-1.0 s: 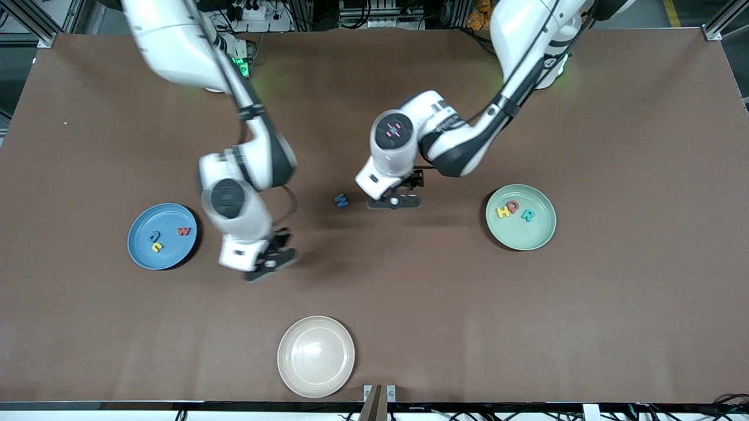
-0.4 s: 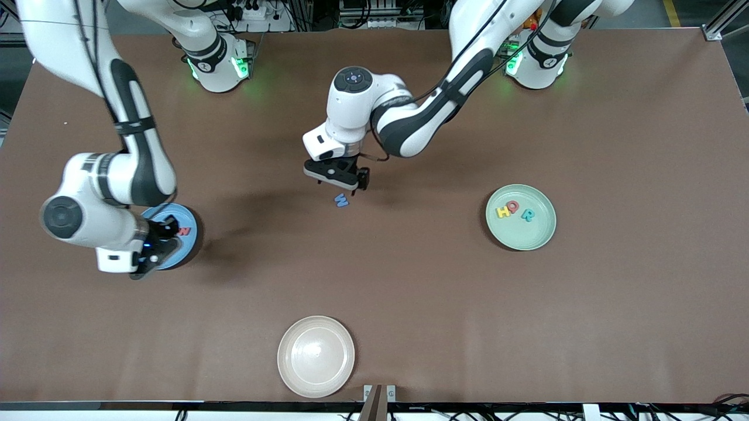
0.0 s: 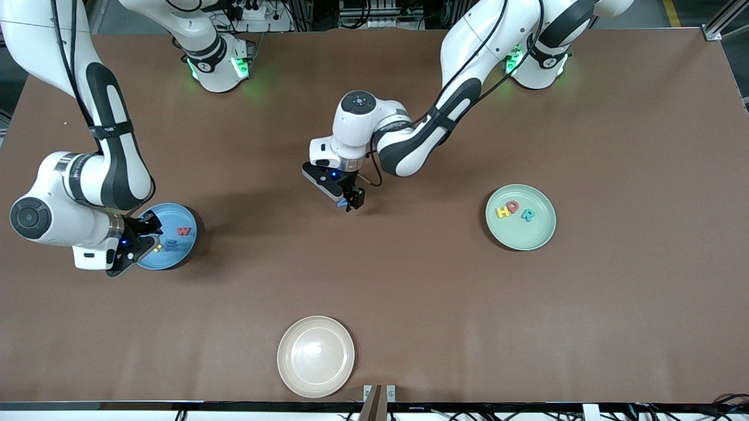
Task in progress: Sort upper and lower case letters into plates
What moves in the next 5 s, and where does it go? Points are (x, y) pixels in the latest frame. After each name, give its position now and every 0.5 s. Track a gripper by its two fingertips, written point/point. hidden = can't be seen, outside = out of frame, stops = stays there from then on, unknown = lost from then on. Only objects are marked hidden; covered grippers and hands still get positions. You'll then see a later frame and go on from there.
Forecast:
robot's left gripper: (324, 191)/(347, 209) (334, 195)/(352, 216) (334, 191)/(351, 212) (334, 191)/(350, 211) (333, 197)/(341, 206) (336, 204)/(344, 212) (372, 209)/(380, 218) (444, 206)/(454, 216) (505, 201)/(516, 209) (517, 197)/(528, 205) (522, 197)/(540, 209)
robot's right gripper: (149, 240)/(159, 232) (138, 246)/(164, 224) (133, 242)/(165, 230) (117, 232)/(149, 224) (108, 216)/(140, 208) (116, 192)/(148, 188) (92, 178)/(128, 174) (47, 161)/(91, 157) (23, 148)/(71, 147) (7, 146)/(60, 148) (7, 147)/(60, 149)

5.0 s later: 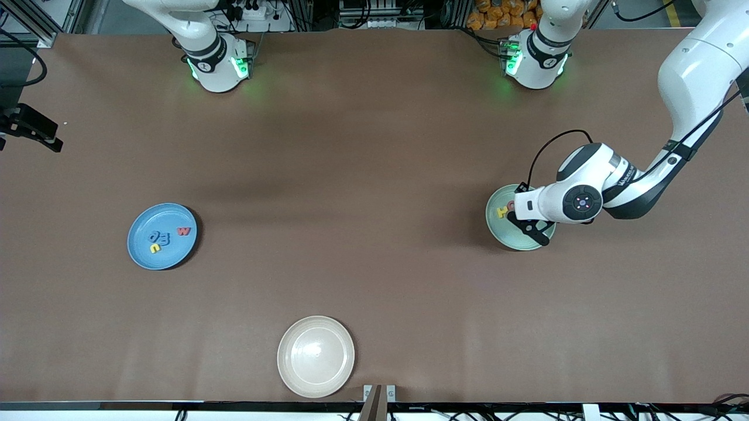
robot's left gripper: (523, 197)/(539, 209) (525, 204)/(557, 216) (568, 217)/(610, 222) (650, 205)/(698, 205) (667, 189)/(716, 189) (654, 180)/(706, 179) (663, 160)/(714, 156) (692, 141)/(748, 142) (663, 157)/(712, 159) (661, 148)/(711, 152) (656, 136)/(707, 139)

